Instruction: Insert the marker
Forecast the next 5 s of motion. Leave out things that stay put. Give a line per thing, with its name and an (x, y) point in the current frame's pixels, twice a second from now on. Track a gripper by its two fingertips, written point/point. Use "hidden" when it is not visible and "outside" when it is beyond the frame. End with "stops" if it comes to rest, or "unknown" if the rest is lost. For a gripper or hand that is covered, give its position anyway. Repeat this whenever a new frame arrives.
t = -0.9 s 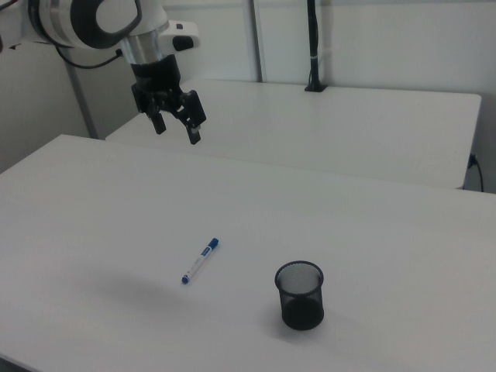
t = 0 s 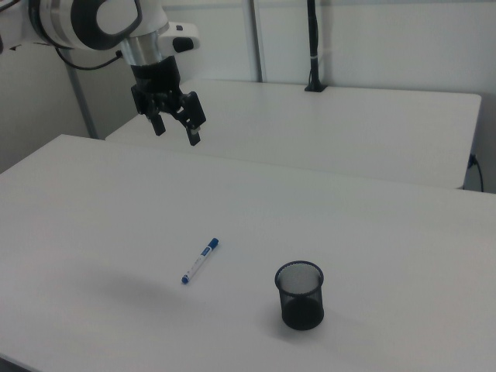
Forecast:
blue and white marker: (200, 261) (200, 261) (200, 261) (200, 261) (197, 261) (199, 254) (218, 245) (252, 244) (287, 244) (300, 253) (301, 267)
gripper: (196, 143)/(164, 134) (210, 162)/(171, 161) (220, 210)/(188, 206) (226, 233)/(202, 225) (221, 246)/(208, 241) (216, 248)/(211, 246) (244, 202)/(239, 199) (285, 195)/(278, 193) (310, 209)/(302, 208) (314, 229)/(306, 228) (313, 240)/(305, 239)

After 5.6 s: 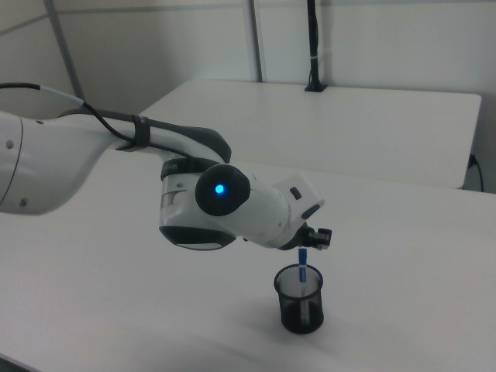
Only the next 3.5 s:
gripper: (320, 245)/(303, 242) (330, 228)/(288, 219) (309, 182)/(268, 167) (289, 165)/(244, 146) (240, 155)/(204, 133) (201, 146)/(171, 133) (207, 149)/(176, 143) (209, 154)/(177, 149)

